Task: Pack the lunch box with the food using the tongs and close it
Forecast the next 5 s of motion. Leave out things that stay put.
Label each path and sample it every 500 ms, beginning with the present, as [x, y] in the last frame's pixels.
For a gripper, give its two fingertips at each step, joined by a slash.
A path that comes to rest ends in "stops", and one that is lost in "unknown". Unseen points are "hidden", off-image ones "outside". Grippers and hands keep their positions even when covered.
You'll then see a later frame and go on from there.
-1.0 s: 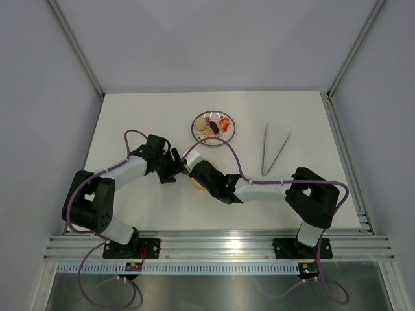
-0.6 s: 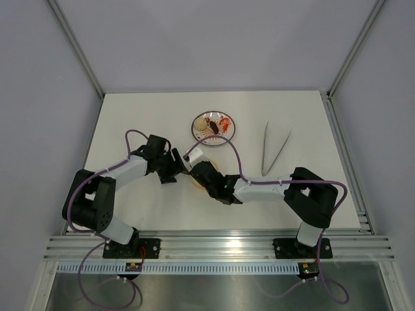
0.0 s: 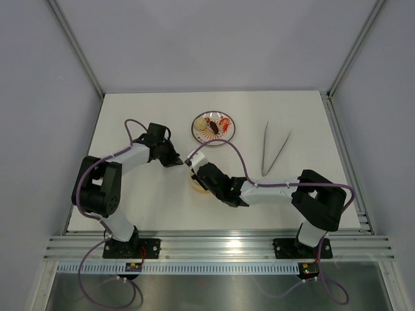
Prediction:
left gripper: [180, 165]/[184, 163] [184, 169]/[189, 167] [184, 176]/[190, 172] [191, 181]/[195, 176] [192, 180]/[196, 177] [189, 172]/[192, 170] [189, 169]/[192, 167] [188, 169]/[191, 167] [192, 170]/[195, 168] stops
right gripper: [193, 179]/[198, 172] [193, 180]/[198, 173] [193, 180]/[198, 173] [195, 179]/[201, 172] [196, 180]/[204, 172] [204, 182]/[210, 173] [206, 174]/[209, 168] [204, 173]/[208, 167] [211, 174]/[213, 168] stops

